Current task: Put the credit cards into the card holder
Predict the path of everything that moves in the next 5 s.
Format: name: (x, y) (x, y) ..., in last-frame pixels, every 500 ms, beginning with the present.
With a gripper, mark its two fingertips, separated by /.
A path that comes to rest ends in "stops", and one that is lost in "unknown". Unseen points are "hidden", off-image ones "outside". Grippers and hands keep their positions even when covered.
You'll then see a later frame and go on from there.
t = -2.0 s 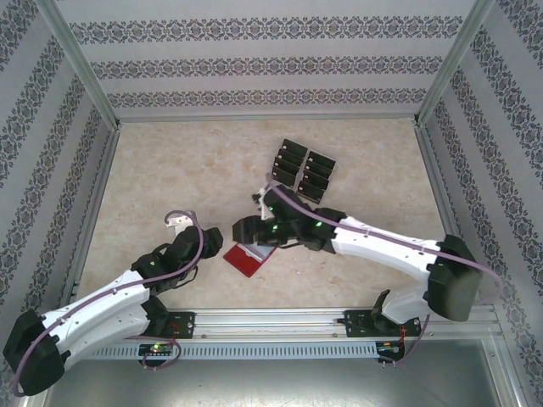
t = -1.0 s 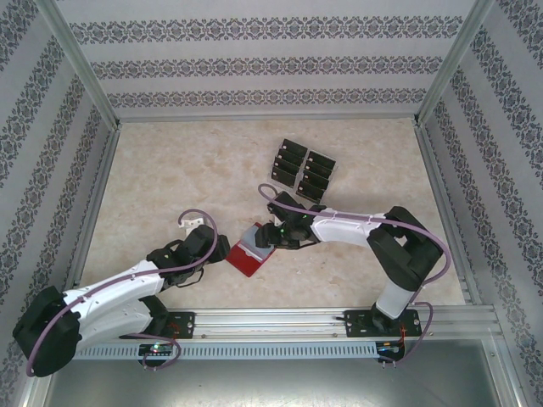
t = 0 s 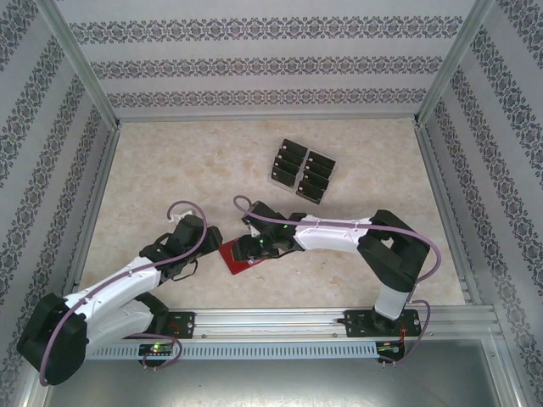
red card holder: (249, 252) (249, 252) (249, 252) (248, 252) (248, 252) (248, 252) (247, 253) (247, 251) (249, 250) (260, 248) (262, 247)
robot's left gripper: (200, 241)/(216, 234) (204, 242)/(219, 236) (210, 245)/(225, 240) (212, 246)/(227, 240) (213, 245)/(228, 239) (194, 232)/(208, 224) (196, 231)/(210, 223) (213, 243)/(229, 238) (214, 255)/(231, 253) (214, 254)/(232, 253) (215, 247)/(234, 247)
robot's right gripper: (237, 257)/(252, 255) (242, 241)/(257, 241) (251, 243)/(266, 242) (247, 249)/(262, 248) (238, 250)/(253, 248) (223, 256)/(238, 253) (221, 258)/(237, 256) (267, 227)/(283, 227) (281, 231)/(281, 231) (296, 239)/(300, 240) (304, 191)/(318, 193)

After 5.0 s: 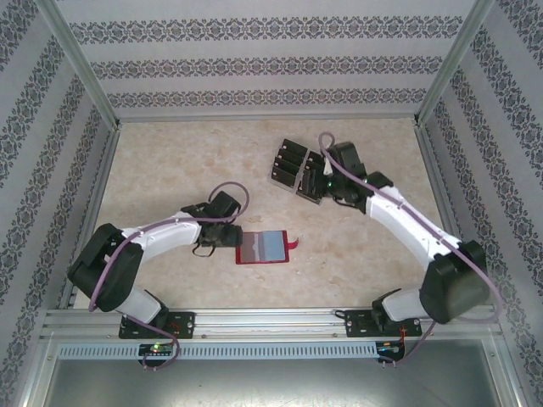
black credit card: (311, 192) (311, 192) (311, 192) (310, 192) (309, 192) (308, 192) (307, 192) (305, 191) (303, 185) (303, 176) (296, 194)
robot's left gripper: (216, 240)/(236, 240) (214, 215)/(234, 214) (211, 217)/(231, 214) (211, 216)/(231, 213) (212, 216)/(232, 212) (212, 216)/(233, 212) (213, 216)/(233, 212) (213, 215)/(234, 211) (214, 217)/(235, 213) (211, 217)/(239, 212) (209, 222)/(238, 222)
robot's right gripper: (306, 183)/(320, 185) (308, 185)/(317, 182) (307, 189)/(315, 184) (309, 187)/(315, 183) (310, 186)/(312, 185) (307, 189)/(312, 186) (305, 192)/(309, 189) (307, 191)/(307, 190) (304, 186)/(305, 185) (300, 172)/(300, 172) (300, 184)/(300, 184)

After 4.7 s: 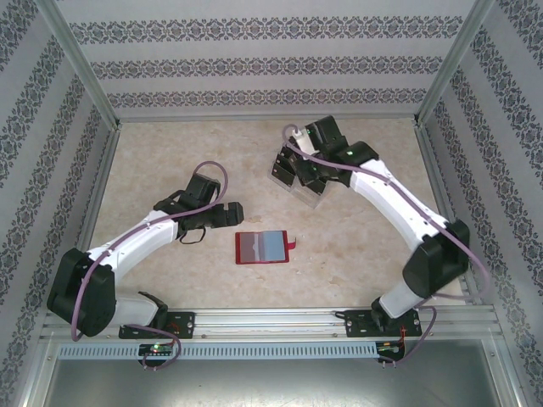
black credit card: (304, 173) (291, 207) (281, 229) (274, 233) (268, 238) (265, 242) stops
robot's left gripper: (210, 218)/(238, 215) (214, 227)/(244, 231) (214, 244)/(243, 251) stops
robot's right gripper: (300, 168)/(301, 168) (298, 205)/(298, 205) (283, 231)/(283, 231) (278, 236)/(278, 236) (273, 238)/(274, 238) (271, 242)/(271, 242) (272, 243)/(272, 243) (270, 245)/(270, 245) (271, 245)/(271, 245) (276, 244)/(276, 244) (270, 244)/(270, 244)

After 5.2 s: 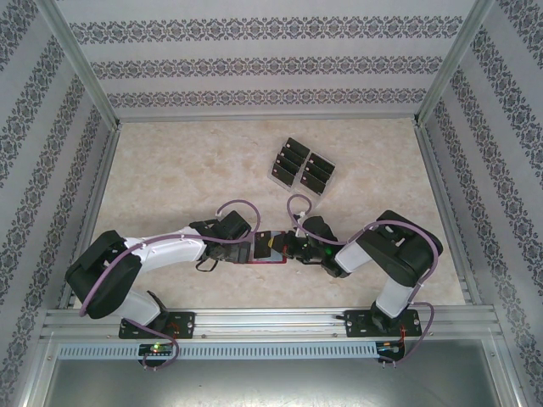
robot's left gripper: (212, 248)/(241, 253) (212, 248)/(241, 253) (212, 248)/(241, 253) (212, 248)/(241, 253) (212, 248)/(242, 253) (213, 248)/(242, 253) (213, 248)/(242, 253) (212, 248)/(241, 253) (212, 240)/(242, 246) (231, 239)/(260, 245) (238, 239)/(266, 244)

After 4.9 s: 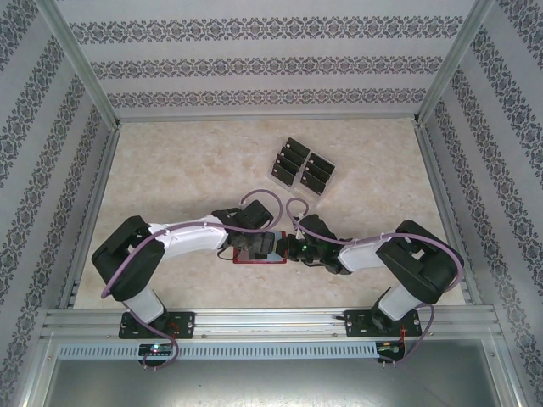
black credit card: (259, 246) (259, 246) (249, 247) stops
robot's left gripper: (237, 238)/(266, 244) (238, 238)/(267, 244) (228, 241)/(257, 247) (225, 240)/(254, 245) (227, 231)/(256, 235) (210, 244)/(239, 246) (206, 250)/(236, 252) stops
robot's right gripper: (276, 248)/(276, 248) (276, 248)/(276, 248) (276, 248)/(276, 248) (276, 248)/(276, 248) (277, 244)/(280, 245) (275, 231)/(284, 232) (269, 237)/(279, 236) (267, 240)/(278, 240) (262, 241)/(272, 241) (257, 240)/(268, 240) (255, 237)/(266, 238)

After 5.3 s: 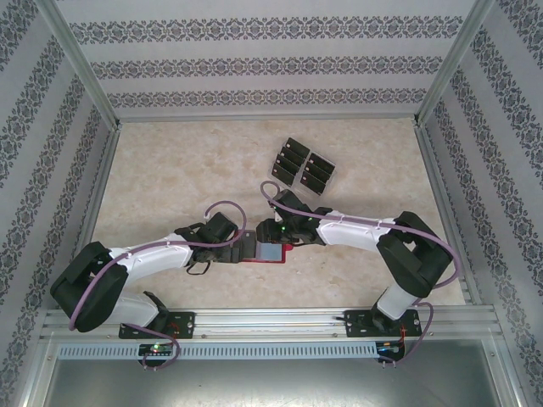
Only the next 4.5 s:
red card holder: (259, 246) (259, 246) (258, 246) (256, 247) (254, 248) (251, 249) (247, 251) stops
black credit card: (247, 245) (247, 245) (245, 246) (242, 248) (240, 250) (238, 254) stops
robot's left gripper: (207, 249)/(236, 251) (207, 249)/(236, 251) (208, 249)/(237, 251) (208, 246)/(237, 247) (206, 246)/(235, 247) (205, 252)/(232, 251) (192, 251)/(220, 245) (179, 247)/(205, 233) (186, 232)/(211, 219) (188, 221)/(214, 209)
robot's right gripper: (259, 236)/(270, 236) (262, 240)/(274, 240) (251, 239)/(263, 240) (246, 237)/(258, 238) (240, 240)/(252, 241) (237, 243)/(249, 244) (231, 243)/(242, 243) (226, 249)/(238, 249) (214, 255)/(226, 254) (215, 249)/(229, 246)

